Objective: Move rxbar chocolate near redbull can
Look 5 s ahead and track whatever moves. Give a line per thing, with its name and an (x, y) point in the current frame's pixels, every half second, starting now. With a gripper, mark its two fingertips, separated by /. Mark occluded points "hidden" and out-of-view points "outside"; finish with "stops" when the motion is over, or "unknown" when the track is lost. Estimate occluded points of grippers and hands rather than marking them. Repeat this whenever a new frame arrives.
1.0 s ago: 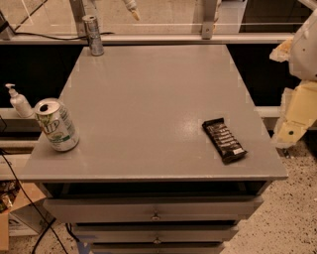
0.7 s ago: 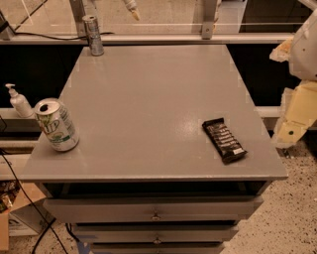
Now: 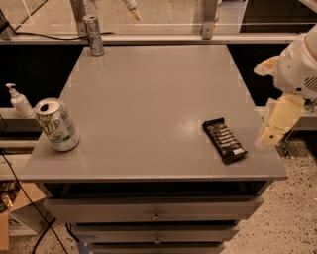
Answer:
black rxbar chocolate bar: (224, 140) (224, 140) (224, 140) (224, 139) (222, 135) (220, 132) (212, 130) (210, 126) (203, 114) (203, 103) (203, 92)
robot gripper: (255, 71)/(259, 145) (248, 81)/(251, 149) (243, 89)/(243, 154) (236, 100)/(233, 157) (229, 109)/(226, 153) (223, 117)/(219, 149) (219, 123)/(219, 141) (216, 118)/(217, 134) (211, 105)/(211, 118) (209, 96)/(210, 106) (208, 86)/(209, 94)

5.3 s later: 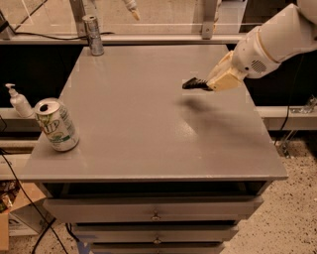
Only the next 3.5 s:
black rxbar chocolate bar: (203, 85) (184, 76) (165, 69) (146, 66) (131, 62) (127, 57) (126, 58) (126, 60)
robot gripper: (207, 80)/(209, 86) (188, 72)/(189, 78) (168, 66)/(170, 71) (150, 63)/(151, 68) (135, 59)/(137, 63) (132, 54)/(133, 59) (130, 47)/(128, 60) (130, 42)/(124, 62)

